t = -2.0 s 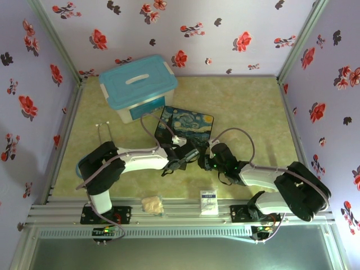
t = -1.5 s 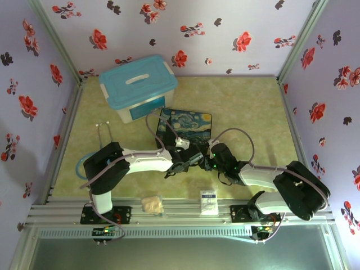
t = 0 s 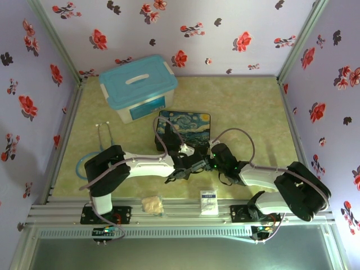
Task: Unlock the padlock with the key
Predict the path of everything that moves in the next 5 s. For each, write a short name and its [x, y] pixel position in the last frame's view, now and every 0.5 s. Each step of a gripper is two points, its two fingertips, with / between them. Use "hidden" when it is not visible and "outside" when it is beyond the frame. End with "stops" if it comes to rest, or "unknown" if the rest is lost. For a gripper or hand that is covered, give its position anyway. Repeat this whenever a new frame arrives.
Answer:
brass padlock: hidden hidden hidden [179, 156] [179, 156] [180, 157] [183, 157] [184, 155] [186, 152] [188, 150] [197, 150]
small padlock key: hidden hidden hidden hidden hidden hidden [178, 167] [179, 163] [180, 159] [181, 155] [190, 155]
robot's left gripper: [176, 164]/[184, 168] [175, 160]/[186, 164] [153, 150]/[172, 149] [150, 149]/[169, 148] [145, 146]/[164, 144] [147, 132]/[166, 132] [150, 131]/[167, 132] [154, 130]/[168, 131] [157, 129]/[170, 130] stops
robot's right gripper: [201, 158]/[206, 157] [200, 158]/[207, 157] [185, 164]/[197, 162] [178, 163]/[186, 161] [177, 162]/[181, 161] [180, 162]/[181, 162] [180, 160]/[181, 160] [183, 158]/[184, 158] [185, 154]/[185, 154] [186, 150]/[187, 151] [196, 146]/[197, 147]

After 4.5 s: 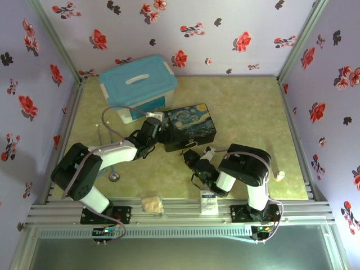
brass padlock: [188, 150] [197, 150] [205, 151] [211, 152] [215, 156] [224, 159] [230, 158] stops
small padlock key: [181, 155] [190, 155] [198, 156] [205, 157] [211, 162] [220, 164] [228, 165] stops
robot's left gripper: [158, 129]/[170, 130] [158, 129]/[170, 130] [158, 129]/[170, 130] [156, 128]/[170, 129] [153, 128]/[172, 131] [151, 134]/[171, 138] [138, 140]/[158, 143] [102, 137]/[124, 133] [86, 138]/[106, 132] [92, 126]/[111, 122] [94, 127]/[114, 123]
robot's right gripper: [186, 150]/[187, 151] [197, 146]/[197, 147] [206, 151]/[206, 152] [208, 153]/[209, 154] [214, 158]/[215, 159] [222, 160]/[227, 162] [230, 157]/[239, 160] [241, 131]/[261, 137] [251, 130]/[271, 136] [245, 127]/[264, 132] [248, 123]/[267, 129]

